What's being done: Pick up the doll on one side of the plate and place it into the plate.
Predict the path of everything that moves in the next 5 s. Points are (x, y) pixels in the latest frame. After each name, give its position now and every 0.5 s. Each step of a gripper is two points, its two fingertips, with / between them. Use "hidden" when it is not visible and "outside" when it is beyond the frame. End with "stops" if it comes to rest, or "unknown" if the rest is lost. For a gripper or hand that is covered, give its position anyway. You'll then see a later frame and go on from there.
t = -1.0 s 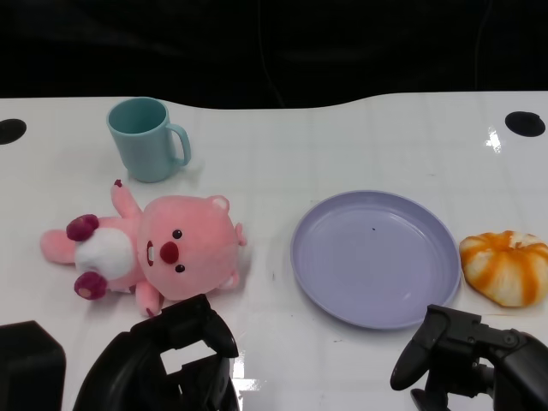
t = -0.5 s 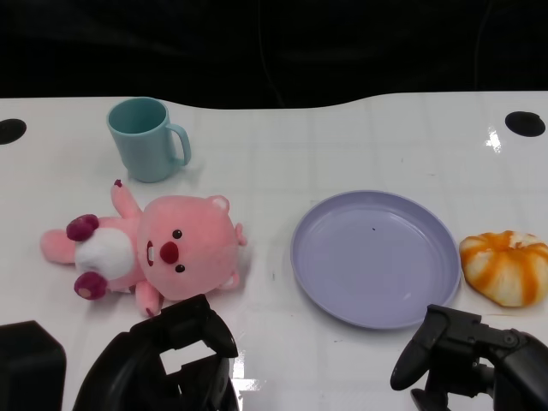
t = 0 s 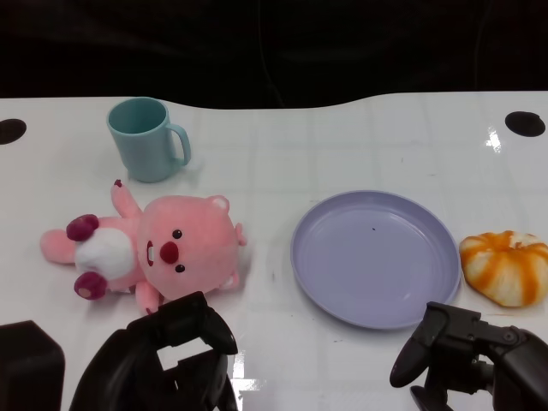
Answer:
pink plush doll: (152, 248) (152, 248) (152, 248) (152, 248) (152, 248) (152, 248) (156, 246) (164, 251) (177, 260) (188, 274) (204, 242)
left gripper: (223, 358)/(235, 352) (221, 339)/(236, 279) (193, 335)/(196, 222) (142, 307)/(152, 180) (124, 283)/(142, 181) (126, 281)/(144, 202) (131, 276)/(148, 216) (142, 281)/(157, 220) (157, 293)/(171, 226) (170, 304)/(181, 233) (187, 276)/(197, 192)

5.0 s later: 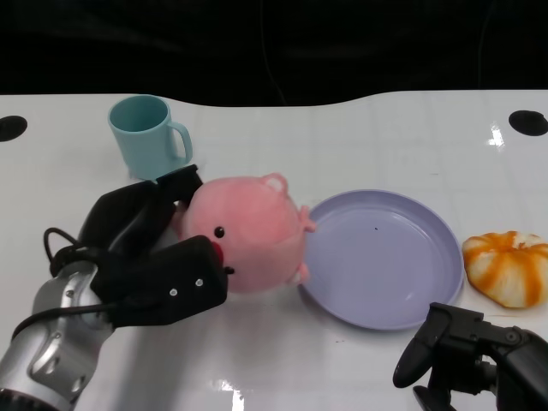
pink plush doll: (204, 242) (280, 200) (335, 200) (372, 222) (369, 228) (366, 234) stops
left gripper: (187, 276)/(197, 192) (261, 235)/(277, 147) (314, 232)/(330, 147) (347, 247)/(366, 165) (350, 254)/(374, 151) (354, 261)/(381, 138) (307, 247)/(339, 179) (259, 234)/(296, 219) (244, 276)/(270, 264) (229, 318)/(244, 310) (217, 352)/(223, 346)
right gripper: (415, 388)/(397, 384) (409, 394)/(390, 390) (402, 396)/(383, 393) (398, 399)/(378, 396) (399, 399)/(379, 396) (400, 400)/(380, 396) (402, 399)/(382, 394) (403, 397)/(384, 393) (406, 396)/(387, 392) (409, 395)/(390, 391) (412, 394)/(393, 390)

